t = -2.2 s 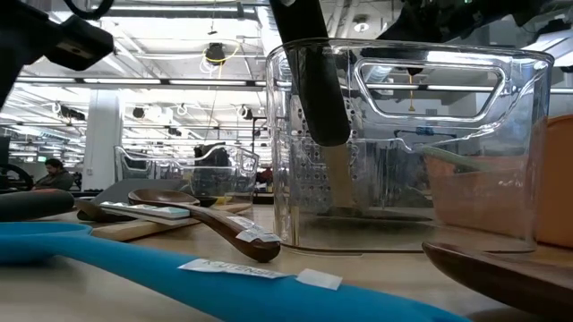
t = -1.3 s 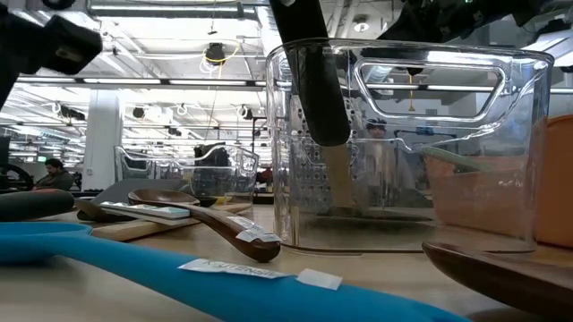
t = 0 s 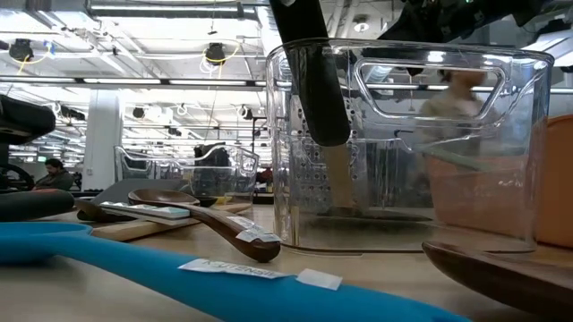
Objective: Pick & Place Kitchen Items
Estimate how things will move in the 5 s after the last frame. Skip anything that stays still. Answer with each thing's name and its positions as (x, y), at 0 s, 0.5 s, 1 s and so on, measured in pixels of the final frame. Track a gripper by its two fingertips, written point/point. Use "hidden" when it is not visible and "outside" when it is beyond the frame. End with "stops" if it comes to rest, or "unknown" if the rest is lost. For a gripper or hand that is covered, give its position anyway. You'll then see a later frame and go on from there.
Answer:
slate blue silicone spoon: hidden hidden hidden hidden hidden (136, 41) (151, 45) (175, 53) (187, 54) (199, 51) (214, 64)
large teal spoon with label: (215, 279) (235, 276) (252, 278) stops
dark wooden spoon with label: (209, 220) (218, 218) (225, 220) stops
robot's left gripper: outside outside outside outside (94, 9)/(87, 4) outside (208, 1)/outside (225, 14)/(225, 12) (235, 6)/(235, 4) (237, 4)/(237, 3) (238, 53)/(239, 53)
robot's right gripper: (364, 54)/(363, 58) (364, 54)/(363, 58) (364, 54)/(363, 58) (363, 54)/(363, 58) (363, 53)/(363, 57) (364, 54)/(363, 58) (363, 56)/(363, 60) (359, 46)/(359, 50) (354, 29)/(354, 33) (356, 35)/(356, 40) (356, 35)/(356, 40)

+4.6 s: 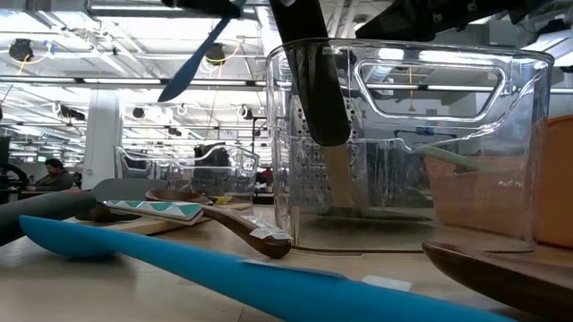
slate blue silicone spoon: (202, 50) (217, 68) (223, 68) (227, 63) (228, 84) (227, 112) (212, 141) (200, 164) (198, 168) stops
robot's left gripper: (238, 14)/(238, 14) (237, 58)/(238, 58) (239, 58)/(240, 58) (242, 53)/(243, 52) (247, 42)/(247, 42) (248, 96)/(249, 96) (231, 139)/(231, 139) (211, 163)/(211, 164) (207, 166)/(209, 168) (217, 142)/(221, 145) (220, 85)/(224, 85)
robot's right gripper: (356, 35)/(356, 40) (356, 36)/(356, 41) (355, 39)/(356, 44) (355, 42)/(356, 47) (359, 54)/(360, 58) (360, 56)/(360, 60) (362, 61)/(362, 65) stops

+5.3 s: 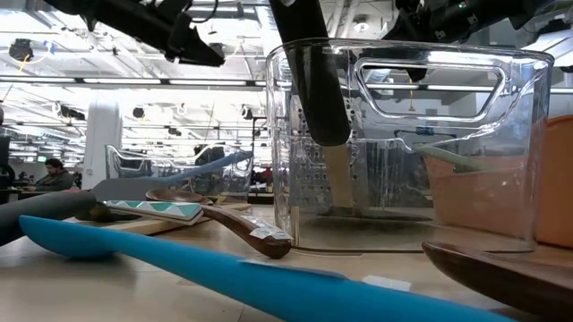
robot's left gripper: (220, 63)/(223, 61) (222, 60)/(225, 58) (222, 60)/(225, 58) (222, 60)/(225, 58) (226, 55)/(227, 50) (227, 52)/(228, 47) (228, 23)/(227, 20) outside outside outside (169, 7)/(169, 7)

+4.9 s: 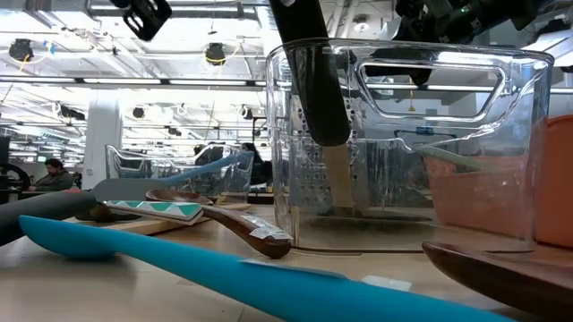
dark wooden spoon with label: (225, 220) (225, 220) (225, 220) (225, 220) (225, 220) (225, 220) (225, 220) (225, 220) (225, 220) (231, 220) (243, 224)
robot's left gripper: outside outside (225, 42)/(225, 42) (174, 71)/(173, 71) (154, 120)/(150, 120) (157, 133)/(139, 133) (166, 130)/(138, 129) (163, 131)/(134, 127) (132, 173)/(100, 174) (144, 199)/(114, 200) (149, 219)/(122, 222)
robot's right gripper: (366, 69)/(366, 73) (366, 69)/(366, 73) (371, 78)/(371, 82) (372, 79)/(372, 83) stops

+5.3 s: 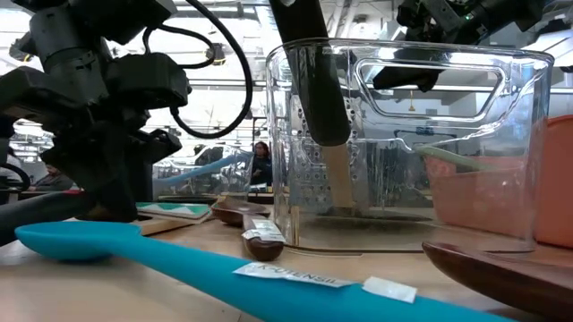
spatula with green patterned handle: (125, 207) (133, 182) (179, 96) (228, 60) (248, 29) (252, 21) (252, 23) (253, 23) (253, 21) (253, 21) hidden
robot's left gripper: (139, 221)/(126, 223) (140, 195)/(139, 195) (200, 96)/(199, 96) (266, 35)/(266, 35) outside outside outside outside outside outside outside
robot's right gripper: (374, 83)/(374, 86) (374, 83)/(374, 86) (374, 83)/(374, 86) (361, 60)/(362, 63) outside/(350, 3) outside outside outside outside outside outside

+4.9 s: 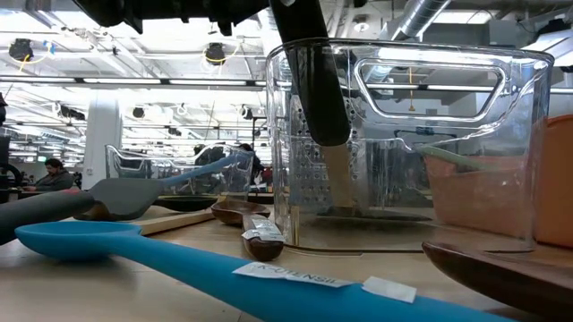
spatula with green patterned handle: hidden hidden hidden (475, 66) (494, 80) (495, 97) (490, 128) (479, 157) (475, 165) stops
robot's left gripper: outside outside outside (240, 1)/outside (239, 4)/outside (239, 10)/(237, 2) stops
robot's right gripper: outside outside (418, 35)/(420, 38) (436, 47)/(438, 50) (447, 75)/(449, 78) (453, 74)/(455, 77) (465, 118)/(467, 121) (456, 133)/(467, 144) (442, 81)/(448, 99) (396, 44)/(395, 45) (358, 24)/(358, 24)

